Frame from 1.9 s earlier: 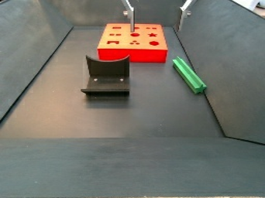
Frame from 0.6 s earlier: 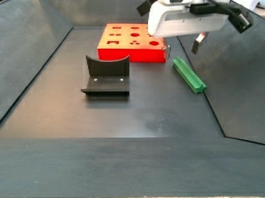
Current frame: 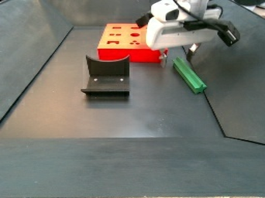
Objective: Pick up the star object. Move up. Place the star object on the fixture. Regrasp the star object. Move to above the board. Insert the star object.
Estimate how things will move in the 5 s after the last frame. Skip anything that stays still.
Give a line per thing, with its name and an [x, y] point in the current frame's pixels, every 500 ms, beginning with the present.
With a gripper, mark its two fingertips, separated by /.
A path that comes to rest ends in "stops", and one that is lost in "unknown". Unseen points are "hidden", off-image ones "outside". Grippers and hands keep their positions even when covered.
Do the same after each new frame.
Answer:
green star peg: [189, 75] [189, 75] [189, 75] [190, 75] [190, 75] [191, 70] [193, 61] [196, 51] [202, 34] [203, 22] [187, 29]
gripper: [164, 65]/[186, 61] [167, 70]/[188, 65] [167, 69]/[189, 65] [173, 68]/[183, 66] [173, 68]/[183, 66] [173, 66]/[183, 64] [174, 57]/[185, 55] [176, 46]/[187, 44] [179, 31]/[191, 30] [183, 14]/[195, 13] [173, 21]/[187, 22]

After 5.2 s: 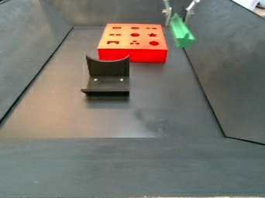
green star peg: [181, 31] [163, 34] [145, 34] [130, 29] [118, 27] [109, 27] [110, 31] [110, 56] [109, 59] [108, 63] [108, 63]
gripper: [167, 25]/[182, 26] [153, 31]/[167, 32] [136, 29]/[151, 30] [123, 17]/[138, 18] [110, 14]/[125, 14] [101, 12]/[116, 12] [102, 14]/[117, 14] [103, 39]/[117, 39] [95, 47]/[124, 47] [91, 27]/[123, 28] [87, 3]/[121, 4]

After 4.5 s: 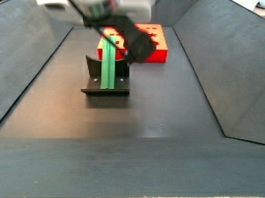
gripper: [91, 27]/[123, 28] [87, 3]/[121, 4] outside outside outside outside outside outside outside [89, 19]/[122, 16] [92, 42]/[122, 41]

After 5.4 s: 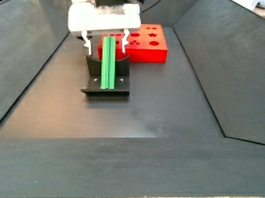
green star peg: [108, 63] [103, 52] [95, 29] [90, 9] [85, 1] hidden hidden hidden hidden hidden [149, 1]
gripper: [94, 55]/[122, 54] [97, 46]/[111, 46] [91, 24]/[105, 23] outside outside outside outside outside outside outside outside

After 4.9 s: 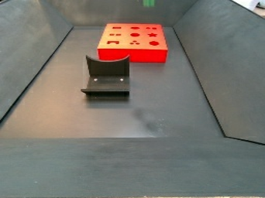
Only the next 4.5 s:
green star peg: [149, 0] [150, 1] [150, 2] [152, 5] [153, 9] [154, 12] [155, 12] [155, 13] [154, 16] [152, 23]
gripper: outside outside outside outside outside/[160, 0] [151, 1]/[161, 2] [152, 2]/[161, 3] [152, 2]/[162, 3] [152, 4]/[161, 5] [149, 14]/[158, 16]

